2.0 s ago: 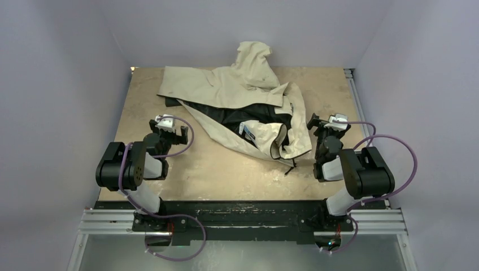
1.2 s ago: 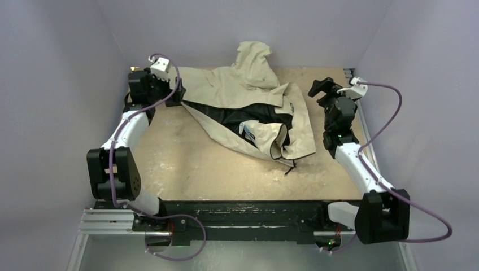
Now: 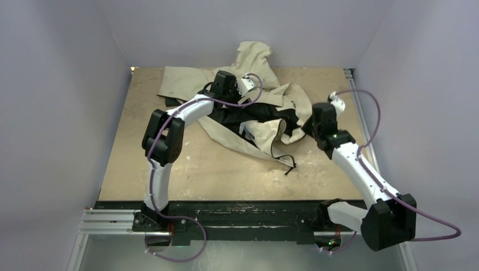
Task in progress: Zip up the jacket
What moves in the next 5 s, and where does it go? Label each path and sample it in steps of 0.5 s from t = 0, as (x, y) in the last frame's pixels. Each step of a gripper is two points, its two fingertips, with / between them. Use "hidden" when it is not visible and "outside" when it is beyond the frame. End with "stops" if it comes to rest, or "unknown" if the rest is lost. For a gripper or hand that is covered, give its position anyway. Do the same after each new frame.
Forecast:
beige jacket with black lining: (243, 106) (248, 104) (246, 104) (245, 109) (244, 111) (244, 111) (246, 92) (234, 46) (249, 110) (259, 126) (262, 137)
robot's left gripper: (231, 92)/(241, 108) (229, 88)/(241, 104) (255, 86)/(265, 103) (262, 98)/(263, 117) (263, 104)/(264, 122) (264, 113)/(264, 114) (233, 47)/(234, 47) outside (191, 20)/(192, 21) (187, 41)/(203, 62) (218, 86)/(229, 107)
robot's right gripper: (307, 125)/(307, 125) (330, 84)/(330, 84) (306, 80)/(306, 80) (297, 85)/(297, 85) (298, 87)/(298, 87) (298, 88)/(298, 88) (304, 73)/(304, 73) (331, 41)/(331, 41) (355, 38)/(355, 38) (339, 53)/(339, 53) (324, 73)/(324, 73)

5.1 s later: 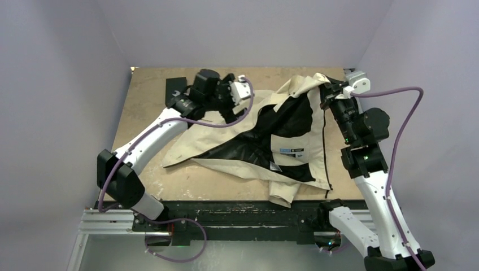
beige jacket with black lining: (263, 140) (263, 140) (263, 140) (263, 140) (263, 139) (257, 126) (250, 110) (247, 110) (246, 118) (244, 127) (244, 127)
robot's left gripper: (235, 93)/(243, 115) (253, 104)/(261, 123) (264, 104)/(267, 113) (263, 106)/(265, 115) (262, 109)/(262, 110) (206, 23)/(207, 24) (171, 9)/(173, 10) (167, 33)/(168, 34) (182, 49)/(196, 62) (182, 52)/(202, 70) (192, 75)/(210, 94)
robot's right gripper: (320, 73)/(320, 73) (317, 80)/(317, 80) (316, 81)/(316, 81) (316, 80)/(316, 80) (318, 79)/(318, 79) (330, 68)/(330, 68) (325, 66)/(325, 66) (325, 42)/(325, 42) (280, 63)/(297, 63) (310, 108)/(330, 117) (316, 132)/(332, 145)

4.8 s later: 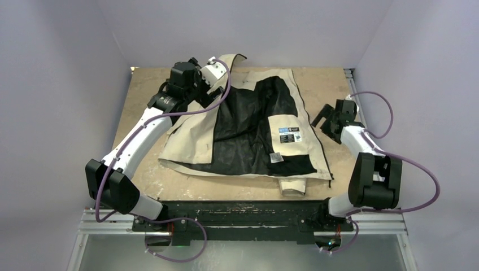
beige jacket with black lining: (244, 127) (244, 127) (244, 127) (244, 127) (244, 127) (242, 129) (237, 129) (233, 130) stops
robot's left gripper: (192, 74)/(210, 93) (191, 74)/(209, 92) (201, 79)/(219, 98) (207, 76)/(224, 97) (201, 72)/(220, 92) (202, 72)/(221, 92) (210, 80)/(227, 100) (197, 86)/(216, 104) (193, 85)/(212, 103) (194, 81)/(213, 99) (194, 81)/(213, 99)
robot's right gripper: (315, 125)/(331, 136) (314, 139)/(321, 146) (321, 129)/(321, 130) (312, 136)/(326, 150) (310, 141)/(319, 149) (310, 148)/(310, 149) (285, 139)/(285, 139) (232, 145)/(232, 146) (218, 127)/(234, 134) (271, 142)/(289, 150) (285, 148)/(304, 159)

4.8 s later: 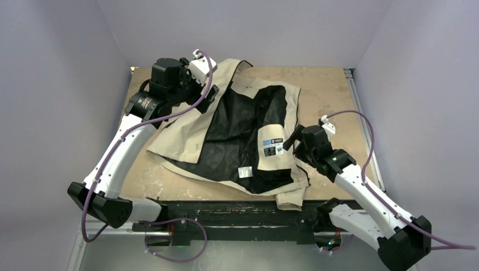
robot's left gripper: (194, 81)/(213, 99) (192, 75)/(212, 93) (197, 84)/(215, 104) (188, 99)/(204, 124) (184, 121)/(198, 144) (206, 138)/(213, 162) (230, 153)/(233, 178) (231, 149)/(237, 168) (224, 160)/(224, 162) (209, 137)/(210, 138) (216, 137)/(217, 137)
robot's right gripper: (285, 143)/(303, 155) (277, 161)/(293, 170) (266, 148)/(267, 148) (217, 153)/(220, 155) (195, 132)/(209, 139) (227, 113)/(243, 119) (241, 137)/(256, 143) (236, 131)/(250, 138) (246, 127)/(252, 131) (269, 122)/(269, 122) (273, 130)/(285, 136)

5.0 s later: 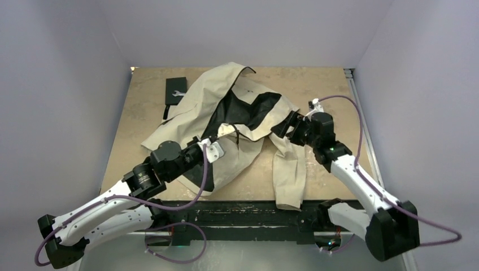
robot's left gripper: (218, 137)/(218, 138) (221, 132)/(222, 133) (219, 129)/(220, 130) (213, 130)/(213, 131) (204, 129)/(216, 147) (219, 134)/(228, 152) (236, 142)/(236, 161) (229, 140)/(229, 155) (231, 153)/(231, 154) (238, 146)/(238, 148) (242, 147)/(242, 148)
robot's right gripper: (272, 128)/(286, 133) (249, 142)/(258, 128) (238, 151)/(247, 131) (246, 123)/(246, 123) (251, 131)/(251, 131) (249, 134)/(249, 134) (247, 141)/(247, 141) (249, 142)/(249, 142) (252, 141)/(252, 141) (251, 155)/(261, 141) (235, 150)/(240, 123)

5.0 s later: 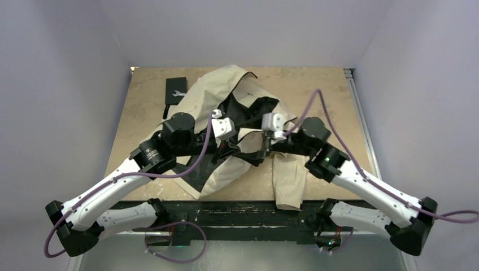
robot's left gripper: (242, 148)/(242, 149) (237, 145)/(237, 146) (237, 141)/(237, 143) (233, 137)/(236, 146) (225, 136)/(230, 147) (228, 149)/(233, 158) (225, 145)/(229, 154) (228, 147)/(232, 157) (230, 152)/(232, 159) (230, 156)/(230, 157) (226, 158)/(226, 159)
robot's right gripper: (232, 152)/(236, 125) (231, 159)/(232, 138) (232, 145)/(232, 145) (241, 155)/(241, 155) (245, 149)/(245, 149) (243, 138)/(243, 138) (244, 145)/(244, 145) (243, 150)/(243, 150) stops

